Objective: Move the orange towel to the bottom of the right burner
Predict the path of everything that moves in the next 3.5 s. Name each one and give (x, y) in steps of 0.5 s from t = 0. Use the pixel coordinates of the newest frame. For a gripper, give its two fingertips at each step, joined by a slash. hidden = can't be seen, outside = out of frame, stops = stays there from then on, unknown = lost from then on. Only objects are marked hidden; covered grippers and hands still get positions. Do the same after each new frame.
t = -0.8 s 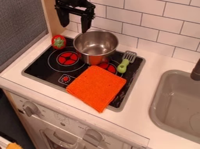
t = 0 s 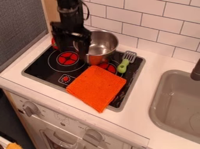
orange towel: (97, 88) (97, 88) (97, 88) (94, 87) (83, 81) (67, 74) (49, 69) (43, 68)
black robot gripper: (62, 51)/(82, 58) (72, 61)/(91, 69) (81, 71)/(100, 80) (87, 78)/(104, 87) (75, 73)/(92, 81) (60, 67)/(76, 74) (42, 62)/(57, 67) (36, 62)/(52, 67)

